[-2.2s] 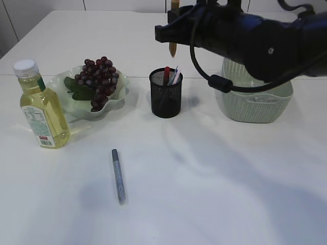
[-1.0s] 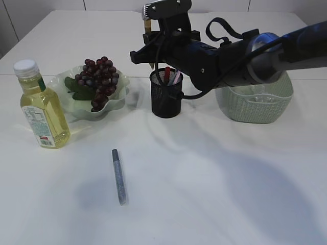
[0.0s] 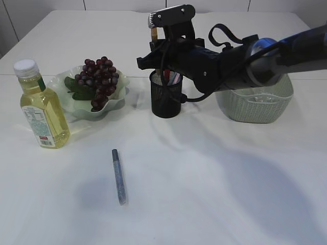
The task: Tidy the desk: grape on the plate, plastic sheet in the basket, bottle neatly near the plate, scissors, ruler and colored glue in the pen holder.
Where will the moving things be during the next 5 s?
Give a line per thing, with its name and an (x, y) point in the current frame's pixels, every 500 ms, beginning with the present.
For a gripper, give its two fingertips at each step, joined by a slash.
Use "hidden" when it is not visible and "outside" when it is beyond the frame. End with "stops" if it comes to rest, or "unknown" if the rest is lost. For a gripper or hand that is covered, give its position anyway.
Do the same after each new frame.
gold glitter glue pen: (156, 53) (156, 53) (157, 53) (161, 84) stops
robot's left gripper: outside outside outside outside outside outside outside outside outside outside (19, 96)/(45, 98)
robot's right gripper: (153, 47)/(157, 45) (153, 46)/(157, 45) (153, 46)/(158, 44) (152, 47)/(161, 44) (152, 48)/(163, 45) (150, 25)/(161, 23) (171, 29)/(182, 27) (206, 36)/(219, 35) (235, 62)/(250, 60) (315, 68)/outside (308, 107)/(325, 108)

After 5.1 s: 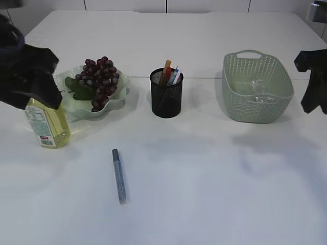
robot's left gripper: (31, 102)/(58, 103) (75, 147)/(100, 142) (95, 142)/(118, 137) (104, 161)/(125, 157) (108, 174)/(129, 170) (113, 170)/(131, 165) (115, 173)/(133, 169) (115, 179)/(133, 174) (118, 179)/(132, 176) stops
robot's right gripper: (306, 107)/(323, 108) (288, 112)/(304, 114) (276, 117)/(291, 120) (271, 117)/(286, 119) stops

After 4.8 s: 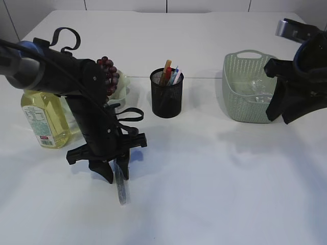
silver glitter glue pen: (119, 177) (119, 177) (119, 177) (119, 177) (119, 177) (119, 177) (119, 178) (109, 178) (106, 176) (106, 158) (115, 113)
robot's left gripper: (119, 179)/(131, 176) (119, 179)/(131, 176) (119, 179)/(131, 176) (120, 179)/(132, 176) (120, 179)/(132, 176) (122, 179)/(129, 177) (122, 178)/(125, 178) (113, 177)/(116, 178) (110, 173)/(113, 174) (112, 156)/(115, 157) (113, 121)/(116, 121)

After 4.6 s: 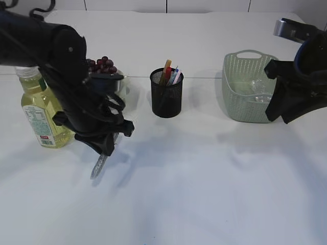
silver glitter glue pen: (105, 154) (117, 103) (129, 56) (144, 32) (154, 39) (157, 45) (159, 51) (160, 61) (160, 72) (160, 81) (160, 83)
robot's left gripper: (111, 151)/(114, 152) (114, 117)/(117, 118) (135, 50)/(138, 50) (151, 37)/(154, 37) (162, 40)/(166, 41) (165, 50)/(168, 50) (164, 54)/(168, 54) (163, 56)/(167, 57) (162, 56)/(168, 57) (163, 56)/(169, 57) (156, 45)/(166, 45)

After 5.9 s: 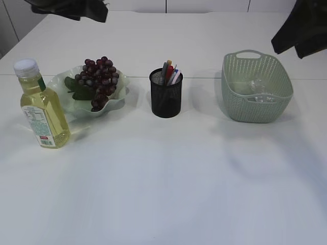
robot's left gripper: (87, 15)/(108, 16) outside outside outside outside outside stops
robot's right gripper: (276, 47)/(296, 51) outside outside outside outside outside outside outside stops

